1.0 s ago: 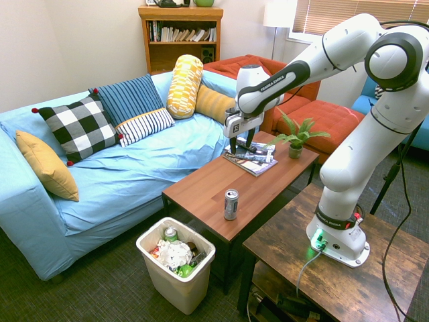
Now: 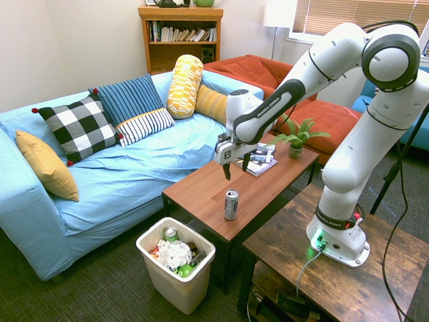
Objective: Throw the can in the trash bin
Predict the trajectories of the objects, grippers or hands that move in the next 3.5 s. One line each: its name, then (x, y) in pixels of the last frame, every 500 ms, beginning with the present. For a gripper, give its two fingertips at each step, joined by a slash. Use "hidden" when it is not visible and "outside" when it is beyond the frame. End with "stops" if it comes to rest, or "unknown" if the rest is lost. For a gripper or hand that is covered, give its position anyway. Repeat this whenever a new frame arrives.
silver drink can: (231, 205) (231, 205) (231, 205) (231, 205) (230, 204) (227, 204) (205, 209) (181, 230)
robot gripper: (229, 180)/(245, 171) (226, 196)/(243, 188) (228, 203)/(243, 195) (227, 207)/(242, 199) (225, 209)/(239, 201) (224, 208)/(234, 201) (203, 213)/(212, 206) (178, 234)/(187, 227)

